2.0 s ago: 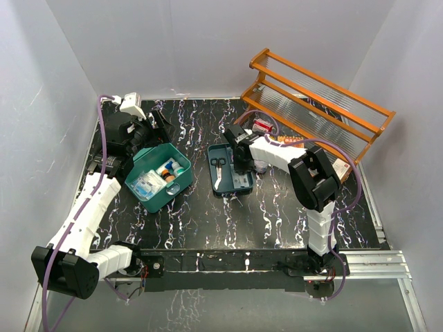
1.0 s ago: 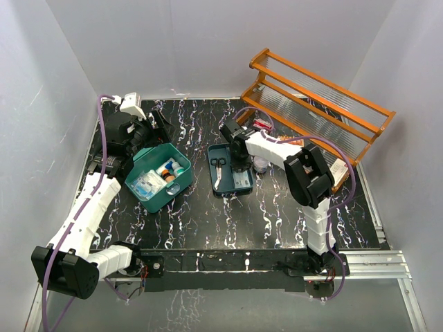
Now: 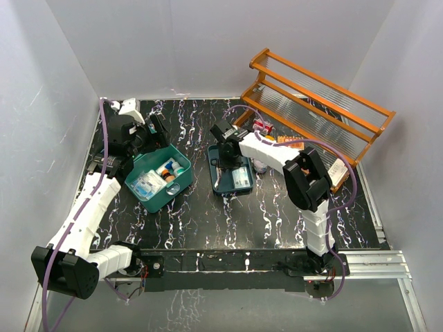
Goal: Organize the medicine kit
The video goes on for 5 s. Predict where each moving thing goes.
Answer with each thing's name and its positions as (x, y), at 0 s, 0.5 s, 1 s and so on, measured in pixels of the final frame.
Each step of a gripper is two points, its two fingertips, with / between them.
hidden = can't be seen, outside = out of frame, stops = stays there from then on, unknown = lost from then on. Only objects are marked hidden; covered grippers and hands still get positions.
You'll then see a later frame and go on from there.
teal medicine box with hinged lid: (149, 170) (149, 170) (149, 170) (149, 170) (149, 170) (150, 172) (151, 176) (151, 179) (158, 176) (162, 173) (162, 173)
blue insert tray with scissors and packets: (230, 169) (231, 168) (232, 167) (232, 167) (232, 167) (232, 162) (236, 151) (240, 140) (242, 138) (241, 138) (234, 134)
robot's left gripper: (150, 139)/(170, 133) (147, 142)/(168, 136) (148, 143)/(169, 137) (159, 156)/(179, 151) (169, 176)/(186, 172) (167, 191)/(184, 186) (178, 188)/(192, 181) (191, 172)/(203, 165) (195, 155)/(206, 146) (193, 144)/(207, 133) (148, 159)/(168, 148)
robot's right gripper: (225, 170)/(231, 170) (227, 172)/(232, 172) (228, 165)/(234, 165) (231, 170)/(234, 170) (232, 170)/(234, 170) (231, 164)/(233, 164) (231, 151)/(233, 151) (241, 145)/(243, 145) (243, 142)/(245, 142) (242, 143)/(244, 143) (236, 140)/(237, 140)

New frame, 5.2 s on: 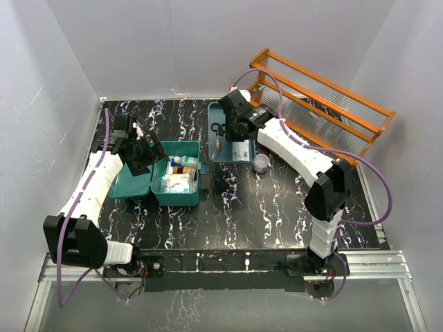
teal medicine box with hinged lid: (162, 173) (162, 173) (162, 173) (172, 174) stops
blue insert tray with scissors and packets: (231, 133) (228, 135) (227, 134) (226, 134) (201, 138) (191, 158) (191, 160) stops
robot's left gripper: (150, 170)/(169, 159) (152, 174)/(171, 163) (151, 176)/(170, 165) (166, 176)/(181, 166) (146, 162)/(161, 150) (131, 161)/(148, 147) (131, 163)/(148, 149) (131, 164)/(148, 150) (130, 166)/(149, 150) (124, 166)/(145, 150) (116, 181)/(130, 161)
robot's right gripper: (230, 139)/(232, 139) (227, 140)/(229, 140) (226, 140)/(228, 140) (224, 140)/(226, 140) (203, 143)/(205, 142) (193, 161)/(194, 160) (192, 164)/(194, 163) (191, 165)/(193, 165) (191, 166)/(194, 165) (185, 153)/(197, 150) (208, 135)/(222, 134)

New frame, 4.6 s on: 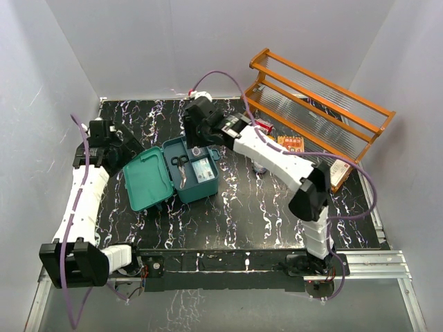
teal medicine box with hinged lid: (174, 175) (174, 175) (175, 171) (178, 164) (186, 160) (196, 160) stops
robot's left gripper: (120, 166)/(140, 149) (120, 186)/(132, 165) (134, 185)/(142, 166) (132, 164)/(141, 150) (151, 148)/(156, 137) (174, 142)/(179, 132) (166, 134)/(177, 121) (168, 153)/(180, 138) (174, 158)/(186, 144) stops
robot's right gripper: (189, 143)/(202, 141) (210, 134)/(223, 133) (209, 136)/(223, 135) (215, 134)/(229, 133) (230, 132)/(243, 133) (239, 132)/(253, 133) (234, 126)/(248, 127) (216, 136)/(235, 139) (214, 142)/(232, 148) (211, 147)/(223, 154) (214, 148)/(221, 152)

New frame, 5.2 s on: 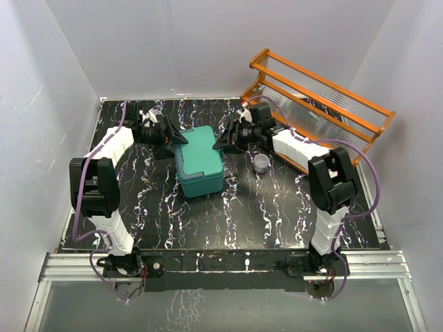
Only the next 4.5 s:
teal medicine box with hinged lid: (198, 161) (198, 161) (198, 161) (198, 161) (198, 161) (192, 155) (189, 151) stops
robot's left gripper: (176, 156)/(188, 142) (176, 156)/(188, 143) (176, 155)/(188, 143) (176, 155)/(188, 143) (176, 155)/(188, 142) (175, 148)/(187, 136) (167, 134)/(184, 123) (139, 136)/(162, 127) (113, 154)/(140, 147) (106, 156)/(134, 152)
robot's right gripper: (214, 148)/(222, 151) (215, 147)/(223, 149) (216, 146)/(222, 148) (213, 148)/(222, 151) (211, 149)/(221, 152) (209, 145)/(217, 149) (206, 135)/(221, 141) (245, 140)/(265, 142) (290, 141)/(321, 143) (313, 145)/(344, 151)

